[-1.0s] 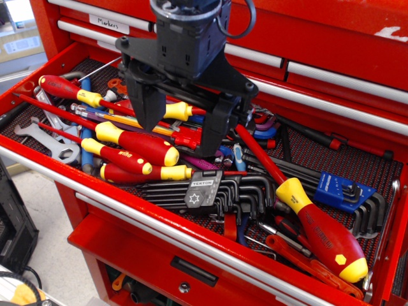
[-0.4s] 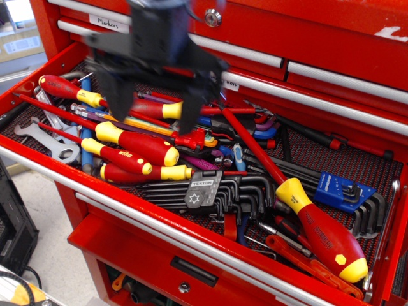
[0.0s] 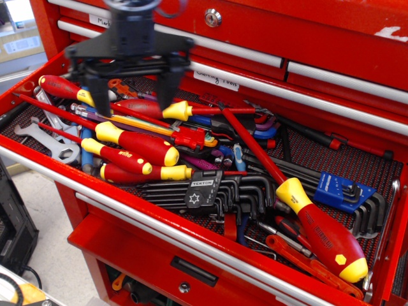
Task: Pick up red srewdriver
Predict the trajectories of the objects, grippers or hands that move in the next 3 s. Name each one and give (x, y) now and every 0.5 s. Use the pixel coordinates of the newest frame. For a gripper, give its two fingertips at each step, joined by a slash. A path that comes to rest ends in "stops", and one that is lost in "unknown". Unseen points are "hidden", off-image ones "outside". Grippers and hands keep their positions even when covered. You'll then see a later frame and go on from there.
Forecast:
small red and yellow screwdriver: (102, 150) (102, 150) (102, 150) (103, 150) (108, 149) (111, 144) (99, 89)
red tool drawer: (205, 170) (205, 170) (205, 170) (206, 169) (211, 163) stops
black robot gripper: (104, 115)/(164, 110) (105, 137)/(152, 117) (102, 164)/(143, 140) (106, 176)/(144, 153) (118, 173)/(146, 157) (115, 166)/(140, 153) (102, 117)/(130, 106)

